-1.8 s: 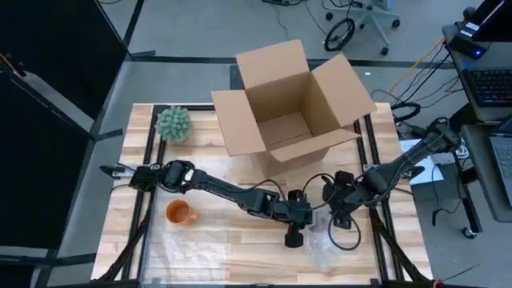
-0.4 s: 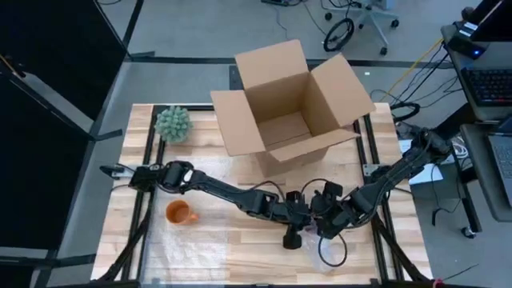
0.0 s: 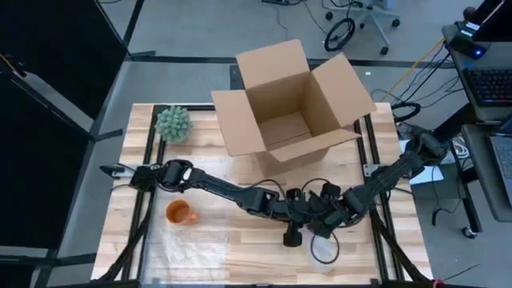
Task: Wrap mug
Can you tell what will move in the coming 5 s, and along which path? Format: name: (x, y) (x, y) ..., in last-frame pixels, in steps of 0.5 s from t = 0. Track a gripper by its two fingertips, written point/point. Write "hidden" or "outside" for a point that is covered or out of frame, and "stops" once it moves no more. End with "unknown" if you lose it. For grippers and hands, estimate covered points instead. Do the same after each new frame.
left gripper: (307, 227)/(306, 217) (302, 226)/(302, 210) (300, 218)/(297, 202) (306, 223)/(304, 209) (308, 225)/(307, 217) stops
right gripper: (309, 222)/(307, 217) (308, 222)/(306, 217) (307, 222)/(306, 217) (307, 222)/(306, 217) (307, 222)/(306, 217) (308, 223)/(306, 216) (309, 226)/(307, 215) (311, 229)/(308, 213) (306, 226)/(307, 206) stops

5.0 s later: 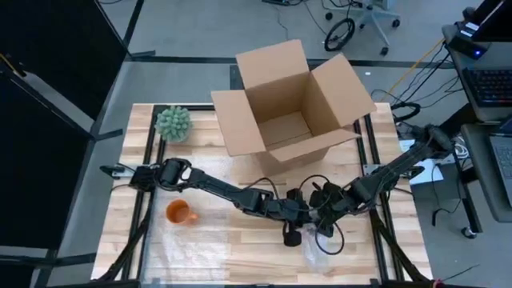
right gripper: (308, 226)/(308, 207) (305, 226)/(305, 211) (305, 224)/(304, 215) (313, 223)/(312, 209) (322, 223)/(319, 207) (316, 224)/(314, 213) (311, 225)/(308, 218) (309, 225)/(306, 219) (307, 225)/(305, 218) (307, 225)/(305, 215) (311, 225)/(308, 208)

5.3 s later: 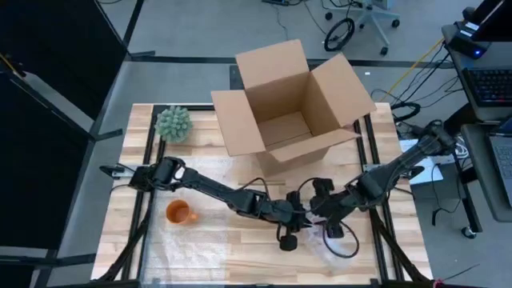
pink mug: (318, 230) (317, 229) (317, 229) (317, 229) (317, 229) (317, 229) (318, 229) (319, 230) (317, 227) (315, 222) (314, 219)
clear bubble wrap sheet: (326, 241) (320, 242) (320, 243) (319, 243) (319, 243) (320, 244) (321, 244) (322, 245) (323, 241) (325, 232) (325, 227)
right gripper: (314, 224)/(310, 206) (306, 226)/(303, 218) (306, 225)/(304, 219) (306, 225)/(305, 220) (307, 225)/(305, 220) (307, 224)/(305, 219) (319, 224)/(316, 217) (332, 229)/(330, 218) (337, 230)/(335, 214) (345, 222)/(341, 205) (347, 220)/(343, 205)

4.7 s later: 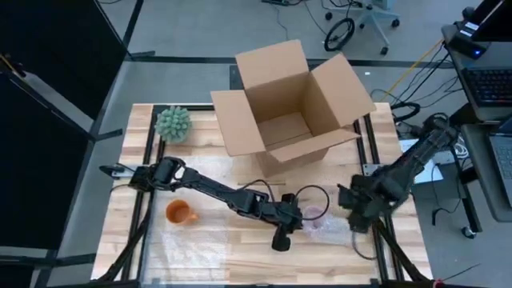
clear bubble wrap sheet: (326, 228) (325, 226) (323, 224) (320, 223) (317, 224) stops
left gripper: (302, 226)/(302, 222) (306, 223)/(305, 219) (310, 220)/(309, 215) (311, 219)/(310, 214) (309, 220)/(308, 215) (307, 222)/(307, 213) (309, 222)/(308, 207) (311, 223)/(310, 214) (309, 223)/(308, 216) stops
right gripper: (348, 219)/(344, 201) (346, 221)/(343, 208) (343, 224)/(342, 216) (335, 223)/(335, 219) (320, 217)/(319, 213) (312, 216)/(311, 212) (312, 219)/(312, 215) (310, 220)/(309, 215) (307, 221)/(306, 215) (306, 223)/(305, 215) (310, 224)/(310, 214)

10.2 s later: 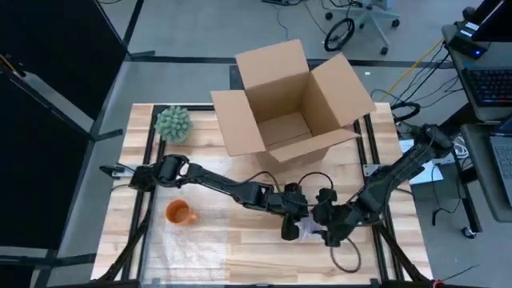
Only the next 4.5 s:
pink mug: (308, 222) (308, 222) (308, 222) (308, 224) (306, 225) (305, 223) (299, 144) (295, 84) (294, 103) (292, 123)
clear bubble wrap sheet: (310, 225) (311, 225) (310, 225) (309, 226) (309, 227) (308, 226) (301, 142) (295, 79) (293, 100) (292, 121)
left gripper: (306, 219)/(305, 214) (306, 219)/(305, 214) (306, 219)/(305, 214) (306, 224)/(306, 213) (295, 230)/(294, 214) (276, 235)/(274, 216) (266, 215)/(263, 197) (258, 199)/(255, 183) stops
right gripper: (312, 233)/(311, 211) (316, 232)/(314, 210) (313, 236)/(312, 218) (309, 235)/(309, 224) (314, 233)/(314, 227) (325, 234)/(324, 227) (309, 152)/(309, 145) (297, 88)/(296, 80) (296, 93)/(293, 83) (295, 99)/(289, 86)

